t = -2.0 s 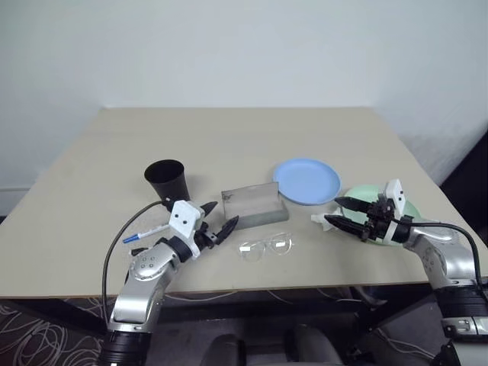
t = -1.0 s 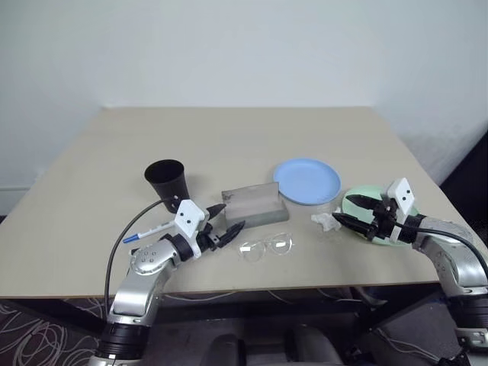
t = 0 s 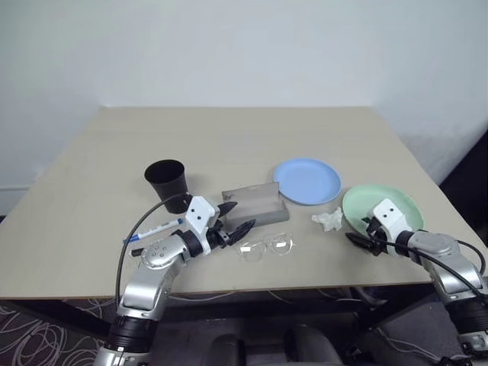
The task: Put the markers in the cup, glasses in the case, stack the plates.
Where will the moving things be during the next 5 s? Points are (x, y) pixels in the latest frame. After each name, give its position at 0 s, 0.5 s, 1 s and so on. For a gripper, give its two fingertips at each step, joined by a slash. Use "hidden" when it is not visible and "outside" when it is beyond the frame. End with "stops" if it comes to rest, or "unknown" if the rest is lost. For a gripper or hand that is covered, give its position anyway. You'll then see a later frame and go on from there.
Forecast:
green plate: (383, 213) (384, 211) (389, 180) (326, 160) (307, 178) stops
crumpled white tissue: (328, 220) (328, 220) (328, 220) (328, 220) (328, 220) (328, 220) (328, 220) (326, 209) (323, 192) (314, 190) (306, 188)
left gripper: (237, 203)/(256, 220) (238, 201)/(257, 219) (239, 201)/(258, 218) (240, 199)/(258, 216) (238, 199)/(256, 216) (239, 195)/(257, 213) (243, 194)/(261, 211) (243, 193)/(262, 211) (245, 194)/(262, 213) (251, 196)/(264, 217) (256, 197)/(265, 222)
right gripper: (361, 219)/(345, 234) (358, 220)/(353, 223) (360, 191)/(356, 194) (312, 175)/(308, 181) (302, 174)/(297, 192) (325, 189)/(320, 209) (326, 204)/(322, 228) (327, 203)/(325, 215) (325, 190)/(322, 198) (319, 193)/(316, 204) (313, 195)/(310, 210)

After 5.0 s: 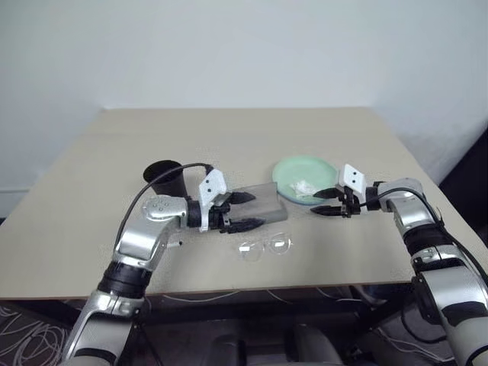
clear glasses: (266, 246) (266, 246) (266, 246) (266, 246) (268, 244) (278, 220) (263, 206) (259, 210) (259, 214) (260, 218) (260, 219)
left gripper: (256, 197)/(265, 222) (263, 215)/(268, 236) (267, 229)/(270, 245) (270, 237)/(270, 249) (269, 238)/(269, 242) (275, 214)/(275, 219) (261, 198)/(262, 203) (258, 198)/(259, 204) (262, 193)/(263, 204) (265, 188)/(268, 204) (257, 164)/(259, 171)
right gripper: (313, 195)/(310, 210) (310, 201)/(307, 216) (307, 206)/(304, 222) stops

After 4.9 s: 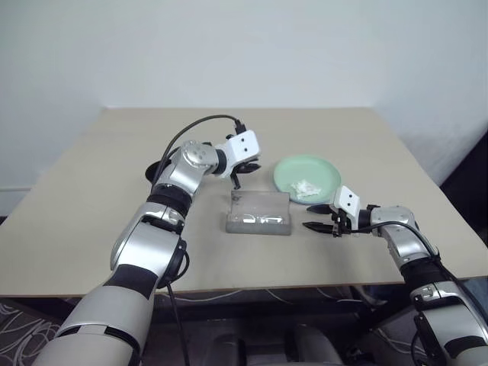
gray glasses case: (260, 213) (260, 213) (260, 223) stops
black-capped marker: hidden hidden (158, 247) (158, 247) (158, 247) (158, 247) (158, 247) (171, 229) (192, 199) (193, 142) (169, 136)
left gripper: (258, 159)/(261, 166) (252, 184)/(254, 188) (252, 207)/(253, 211) (222, 212)/(222, 229) (193, 217)/(190, 247) (170, 224)/(168, 258) (160, 234)/(158, 265) (170, 222)/(168, 245) (191, 197)/(191, 208) (193, 145)/(195, 149) (168, 137)/(174, 140)
right gripper: (306, 209)/(302, 224) (304, 201)/(300, 217) (305, 202)/(300, 217) (301, 203)/(297, 218) (297, 203)/(293, 218) (294, 204)/(290, 219) stops

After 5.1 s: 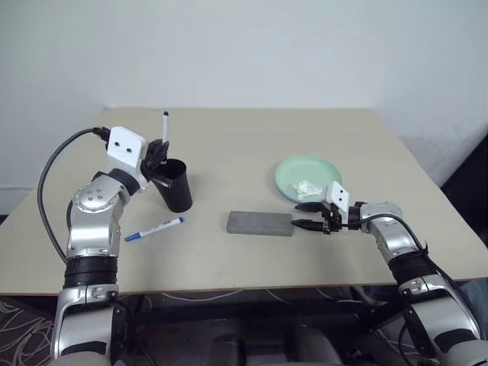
blue-capped marker: (153, 230) (153, 230) (153, 230) (153, 230) (153, 230) (155, 230) (162, 230) (207, 181) (185, 129) (171, 145) (177, 165)
left gripper: (163, 140)/(169, 142) (157, 140)/(177, 149) (187, 136)/(201, 149) (175, 165)/(187, 183) (163, 194)/(173, 217) (159, 217)/(166, 235) (168, 224)/(170, 230) (210, 175)/(213, 181) (184, 122)/(191, 127) (169, 132)/(177, 137) (167, 130)/(184, 140)

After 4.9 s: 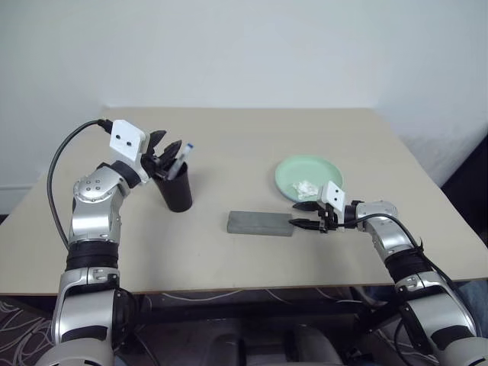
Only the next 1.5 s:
blue-capped marker: (177, 165) hidden hidden (164, 184)
left gripper: (166, 131)/(181, 140) (169, 125)/(192, 139) (204, 154)/(223, 169) (222, 188)/(239, 201)
right gripper: (292, 207)/(288, 221) (293, 205)/(288, 220) (294, 198)/(290, 213) (321, 199)/(316, 212)

